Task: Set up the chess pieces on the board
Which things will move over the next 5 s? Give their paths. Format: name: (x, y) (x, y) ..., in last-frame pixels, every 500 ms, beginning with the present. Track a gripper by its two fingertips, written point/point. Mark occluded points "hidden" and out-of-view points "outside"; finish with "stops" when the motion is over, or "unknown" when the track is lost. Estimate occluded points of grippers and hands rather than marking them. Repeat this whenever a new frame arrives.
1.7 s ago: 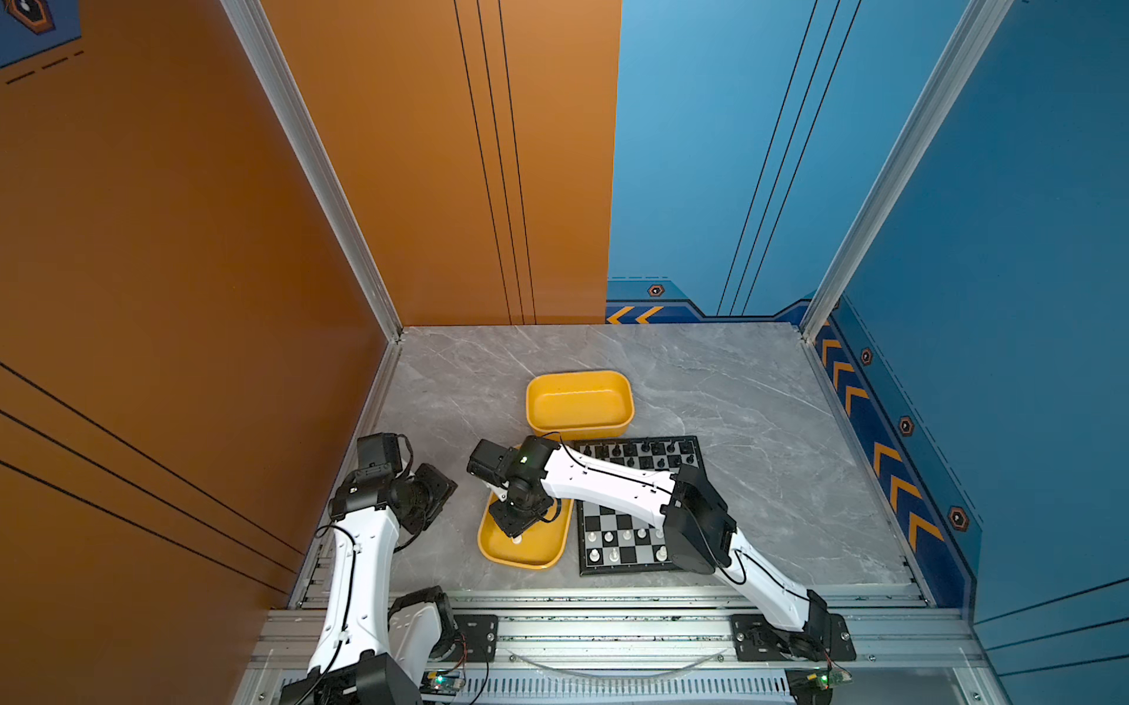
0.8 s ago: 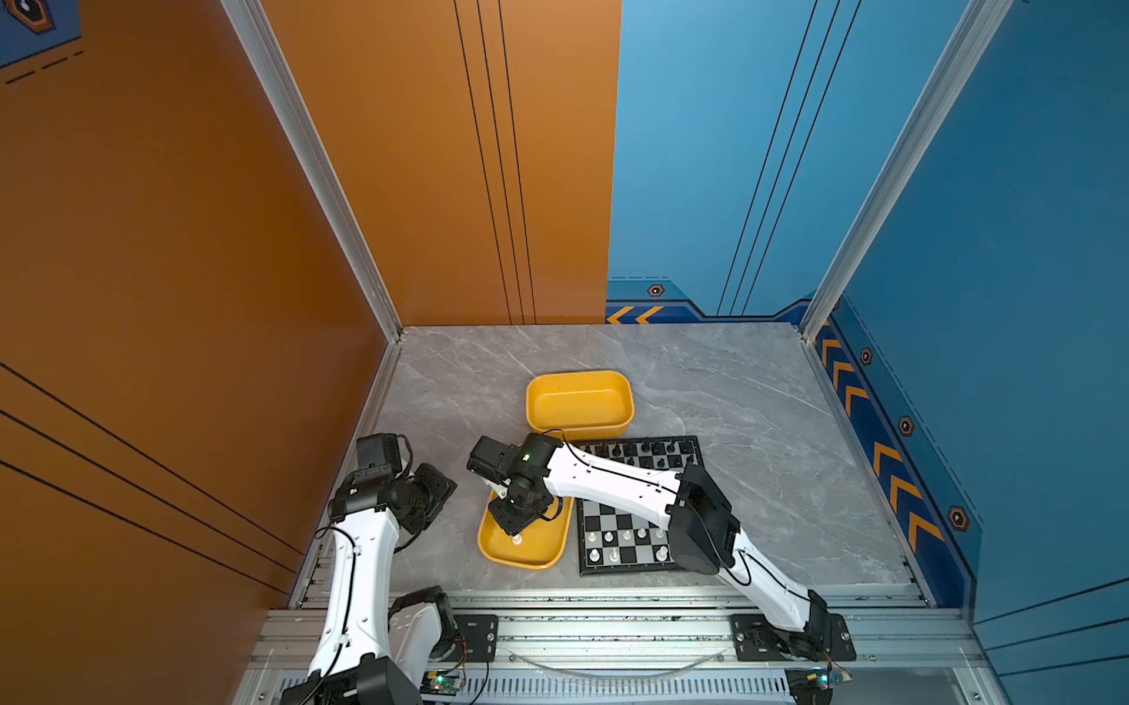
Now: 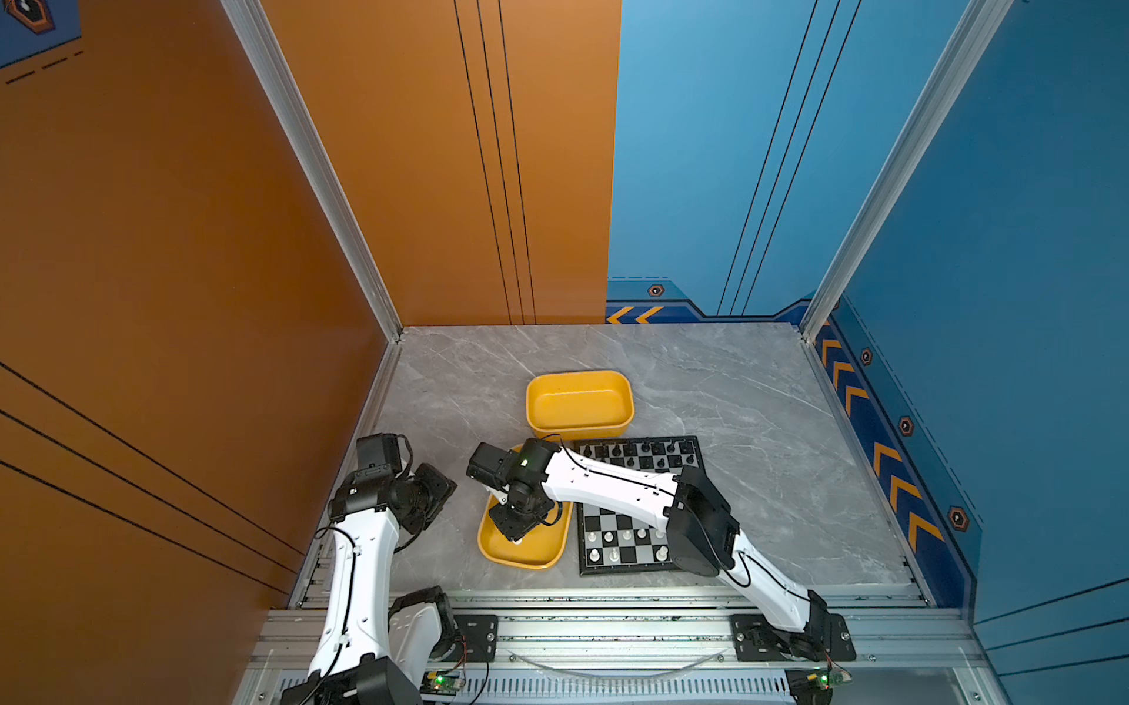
white chess piece: (517, 539) hidden hidden hidden hidden hidden hidden hidden hidden hidden (644, 553)
robot's left gripper: (441, 504)/(455, 485) (441, 504)/(455, 485) (442, 504)/(455, 485) (441, 504)/(455, 485) (445, 492)/(460, 472) (488, 470)/(511, 457) (502, 471)/(525, 460) (496, 480)/(519, 468) (495, 481)/(518, 469) (495, 481)/(518, 469) (483, 490)/(506, 477)
robot's right gripper: (510, 535)/(522, 526) (509, 536)/(521, 527) (511, 537)/(521, 530) (517, 527)/(521, 523) (551, 460)/(556, 457) (627, 485)/(633, 482) (643, 532)/(649, 530) (643, 549)/(648, 546) (642, 550)/(647, 547) (637, 553)/(652, 545) (609, 524)/(626, 516)

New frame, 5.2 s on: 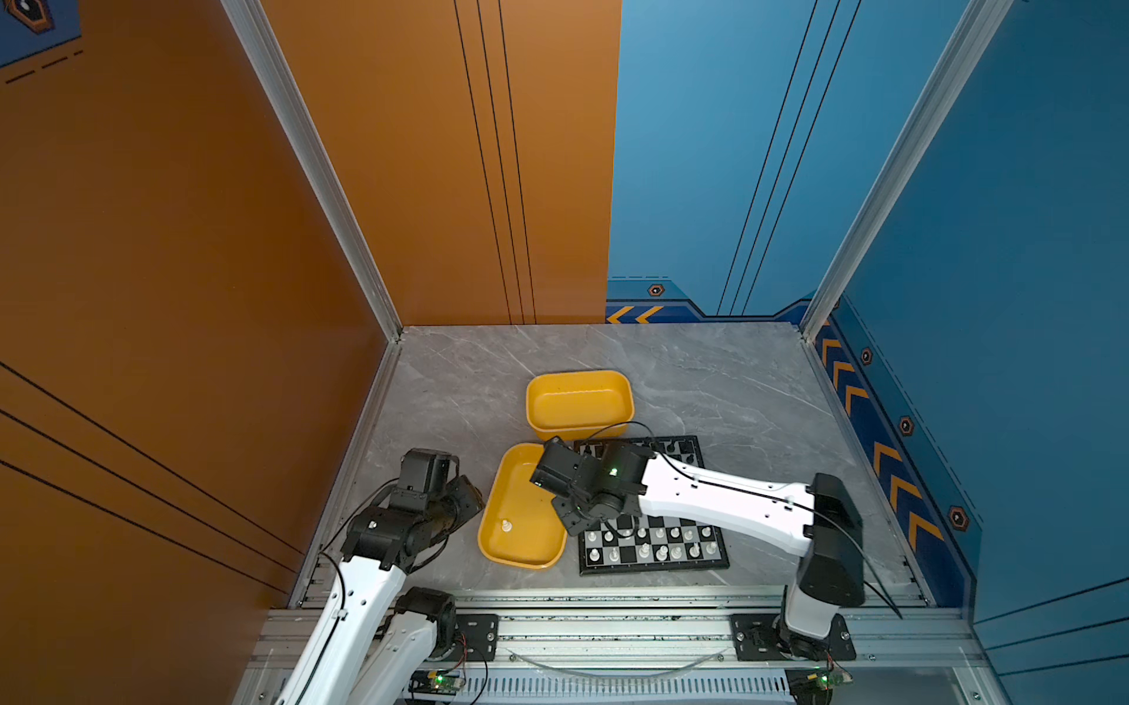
robot's left gripper: (457, 513)/(480, 495) (456, 530)/(473, 509) (454, 519)/(470, 498) (440, 510)/(450, 488) (443, 506)/(453, 485) (443, 506)/(453, 485) (444, 505)/(455, 484) (464, 485)/(478, 466) (511, 502)/(536, 491) stops
robot's right gripper: (569, 514)/(584, 504) (514, 524)/(524, 515) (501, 529)/(511, 520) (498, 519)/(508, 511) (498, 523)/(507, 515) (500, 526)/(507, 520) (505, 517)/(509, 515) (567, 471)/(571, 468) (629, 530)/(634, 528) (629, 545)/(633, 543) (624, 549)/(628, 547)

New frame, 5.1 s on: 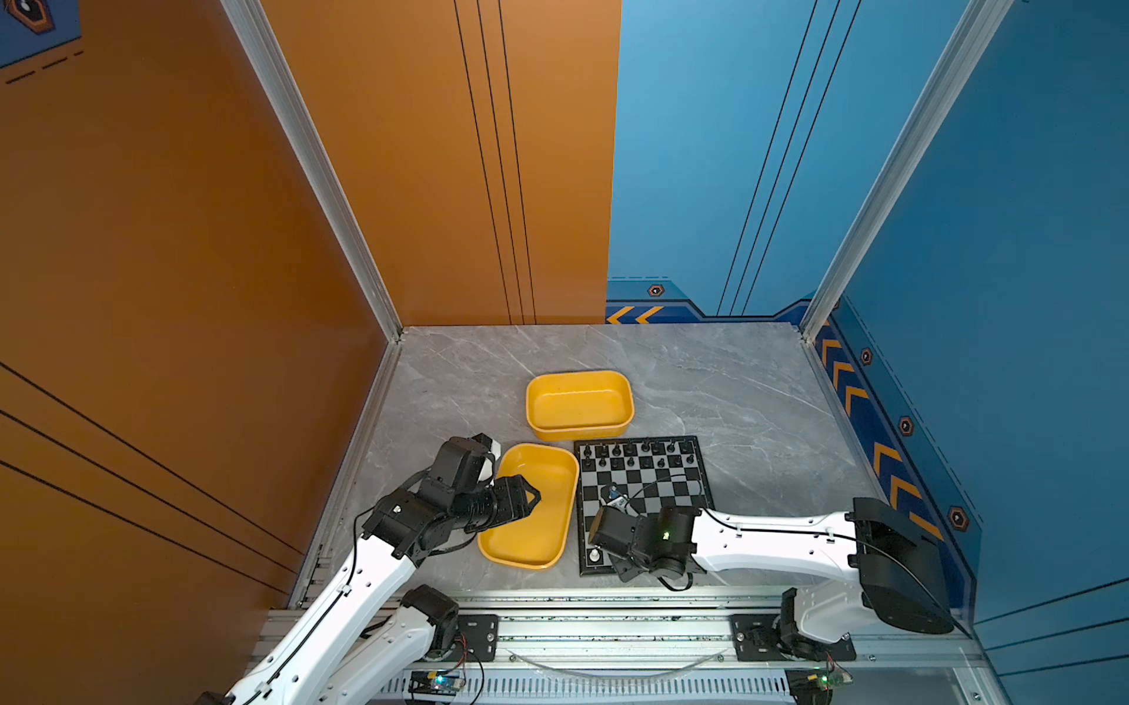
robot's left gripper: (512, 507)/(539, 497) (511, 507)/(539, 497) (511, 506)/(538, 496) (496, 494)/(538, 482) (433, 450)/(477, 431) (416, 440)/(461, 429) (428, 435)/(471, 427) (431, 428)/(474, 422) (436, 430)/(480, 426) (430, 421)/(472, 415) (440, 425)/(481, 422)
robot's right gripper: (624, 550)/(628, 547) (625, 553)/(631, 549) (623, 551)/(636, 544) (618, 482)/(660, 469) (744, 412)/(796, 425) (758, 435)/(805, 448) (749, 426)/(793, 438) (735, 419)/(779, 425) stops

